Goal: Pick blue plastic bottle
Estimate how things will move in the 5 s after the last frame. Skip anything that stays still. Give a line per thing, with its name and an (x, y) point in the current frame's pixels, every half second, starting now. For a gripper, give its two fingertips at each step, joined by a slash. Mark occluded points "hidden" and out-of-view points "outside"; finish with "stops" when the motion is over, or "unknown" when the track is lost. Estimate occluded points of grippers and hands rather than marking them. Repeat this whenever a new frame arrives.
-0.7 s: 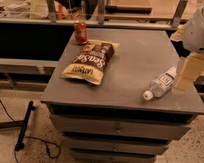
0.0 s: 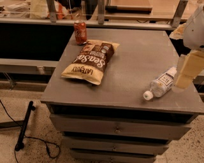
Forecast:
clear plastic water bottle: (164, 82) (164, 82) (164, 82) (164, 82) (164, 82) (164, 82) (163, 82) (160, 81) (153, 78) (155, 69) (159, 59)
robot gripper: (169, 36)/(177, 90) (162, 38)/(179, 85) (156, 40)/(180, 81) (151, 44)/(182, 79) (151, 50)/(186, 83) (151, 56)/(191, 86) (152, 64)/(184, 86) (153, 70)/(174, 84) (150, 68)/(164, 83) (156, 59)/(167, 77) (161, 53)/(168, 70)

